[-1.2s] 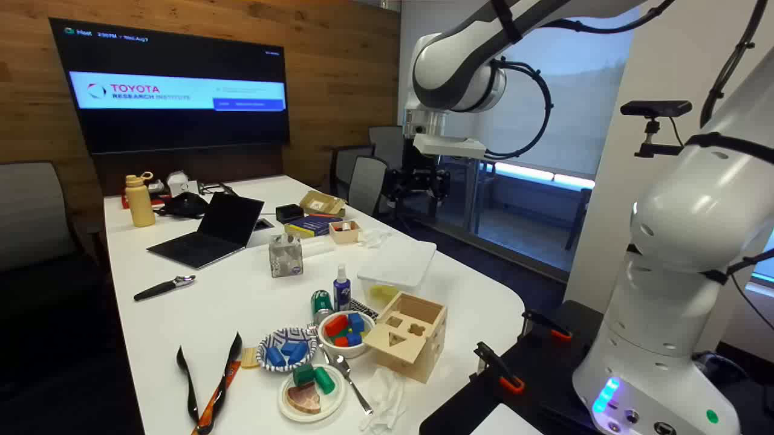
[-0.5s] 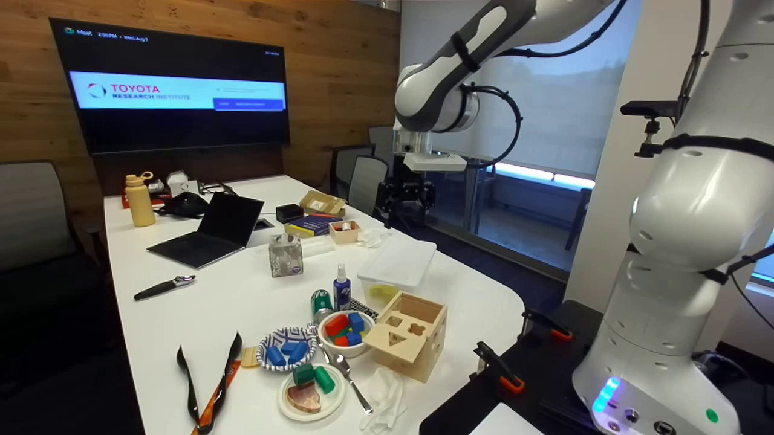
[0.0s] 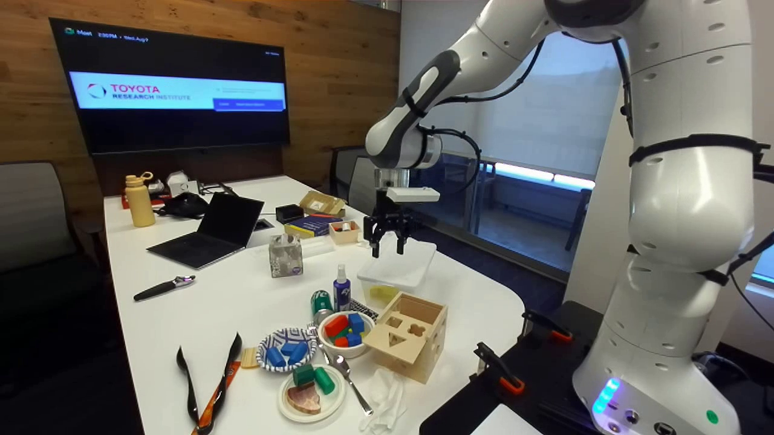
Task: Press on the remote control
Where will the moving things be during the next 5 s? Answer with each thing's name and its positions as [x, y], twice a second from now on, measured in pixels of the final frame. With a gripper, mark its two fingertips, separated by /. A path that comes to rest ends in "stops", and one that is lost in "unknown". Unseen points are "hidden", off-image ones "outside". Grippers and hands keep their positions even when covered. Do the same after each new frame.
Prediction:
gripper: [399, 253]/[376, 256] [384, 278]/[376, 279] [377, 294]/[377, 294] [375, 304]/[375, 304] [370, 309]/[370, 309] [370, 315]/[369, 315] [369, 316]/[369, 316] [368, 316]/[367, 316] [361, 309]/[361, 309] [347, 273]/[347, 273] [359, 248]/[348, 250]

